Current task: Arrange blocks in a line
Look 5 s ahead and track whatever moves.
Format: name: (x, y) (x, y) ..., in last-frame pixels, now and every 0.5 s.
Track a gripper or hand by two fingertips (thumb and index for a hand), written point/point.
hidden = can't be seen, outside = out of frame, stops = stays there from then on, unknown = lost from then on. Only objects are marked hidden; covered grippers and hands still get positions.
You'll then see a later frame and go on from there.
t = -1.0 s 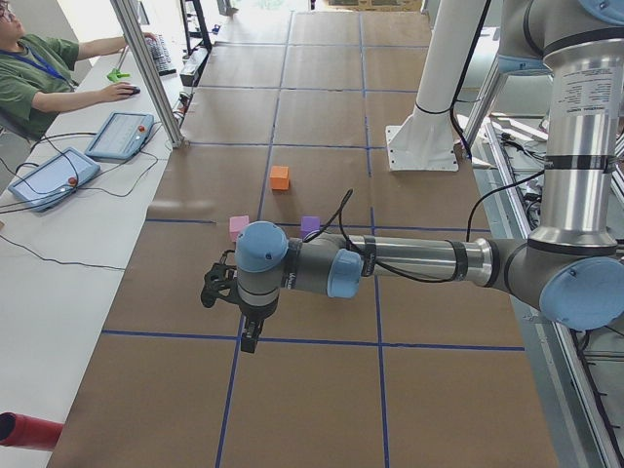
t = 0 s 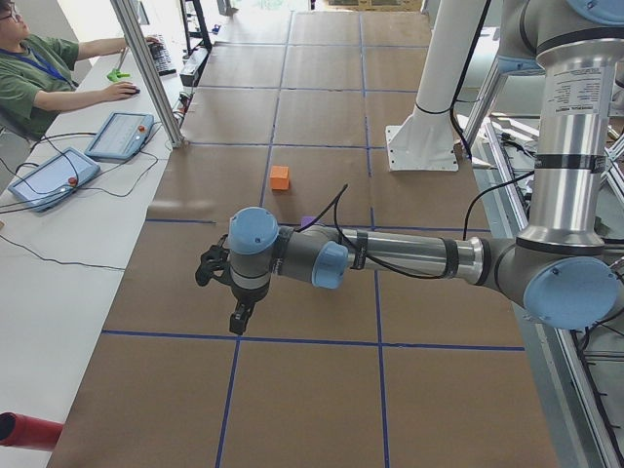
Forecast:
orange block: (280, 177) (280, 177) (280, 177) (280, 177) (280, 177) (280, 177) (280, 177) (280, 177) (281, 176) (275, 200) (270, 223)
black robot gripper: (236, 333)/(242, 323) (226, 317)/(234, 307) (216, 304)/(225, 294) (223, 292)/(231, 283) (229, 280)/(237, 271) (249, 218)/(253, 211) (265, 179)/(267, 173) (273, 181)/(274, 173) (280, 182)/(282, 174) (274, 206)/(276, 196) (269, 230)/(271, 219)
human hand on the right: (149, 43)/(159, 42) (149, 43)/(160, 42) (149, 43)/(160, 43) (149, 42)/(160, 42) (149, 41)/(161, 41) (131, 48)/(138, 46) (124, 51)/(129, 49) stops

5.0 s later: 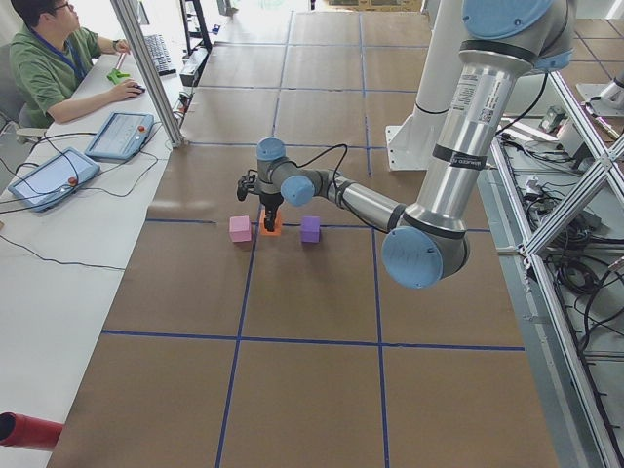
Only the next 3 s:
black robot gripper: (269, 230)/(271, 219) (269, 235)/(272, 224) (267, 237)/(271, 225) (250, 277)/(255, 265) (232, 316)/(239, 305) (233, 336)/(239, 325) (241, 347)/(246, 335)

